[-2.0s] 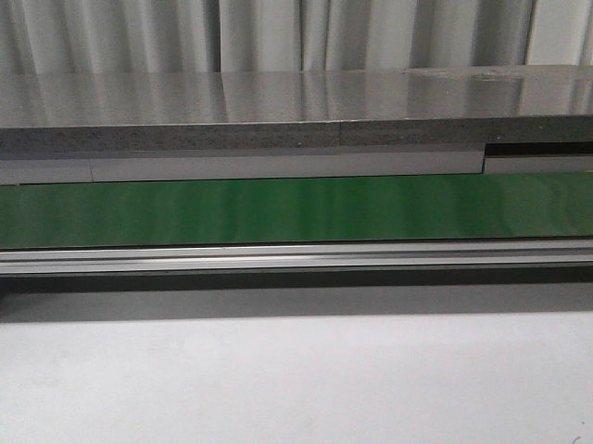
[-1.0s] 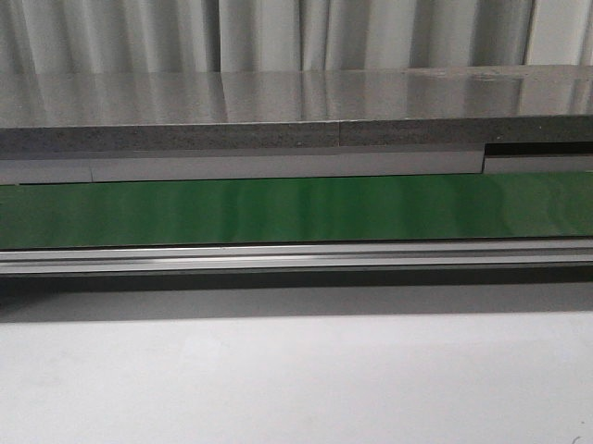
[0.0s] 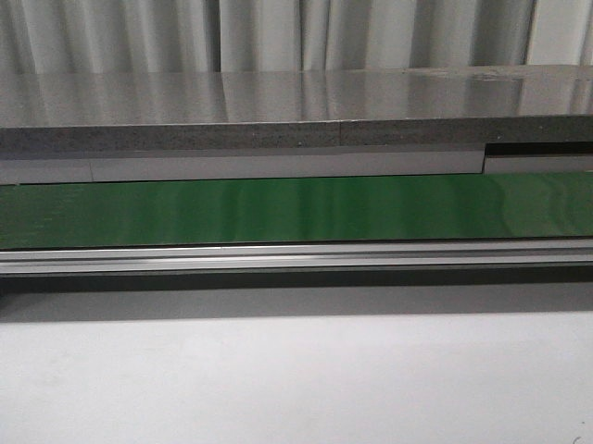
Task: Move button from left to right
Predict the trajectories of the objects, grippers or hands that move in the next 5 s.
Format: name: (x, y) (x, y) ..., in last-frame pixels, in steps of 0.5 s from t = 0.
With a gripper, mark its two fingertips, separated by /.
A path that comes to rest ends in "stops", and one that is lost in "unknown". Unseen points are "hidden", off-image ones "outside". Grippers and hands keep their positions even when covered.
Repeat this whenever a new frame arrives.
robot's left gripper: outside outside outside outside outside outside outside outside outside outside/(8, 243) outside/(15, 195)

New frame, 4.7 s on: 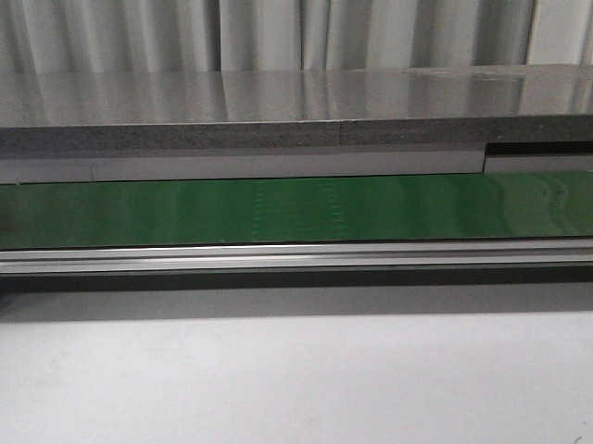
black push button with yellow cap: hidden hidden (6, 203) (27, 203) (57, 203) (94, 202) (129, 201) (163, 201) (197, 200) (233, 199) (269, 198)
robot's left gripper: outside/(16, 241) outside/(4, 133) outside outside outside outside stops

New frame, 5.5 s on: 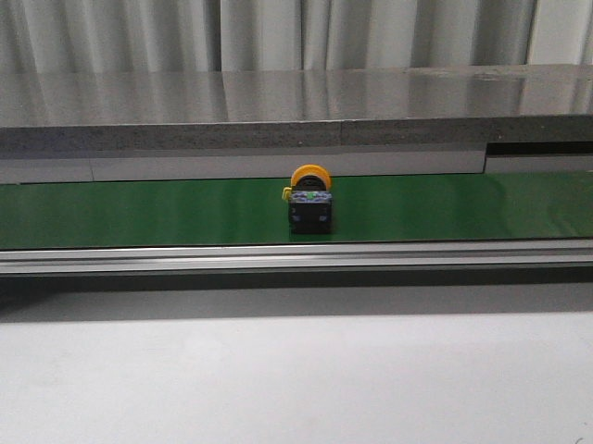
black push button with yellow cap: (309, 198) (341, 197) (379, 196) (413, 195) (454, 194) (468, 198) (520, 156) (591, 96) hidden hidden hidden
robot's right gripper: outside (536, 78)/outside (416, 156)/(481, 160) (408, 182)/(471, 184) (408, 185)/(471, 187) (427, 221)/(465, 220) (440, 177)/(479, 175) outside outside outside outside

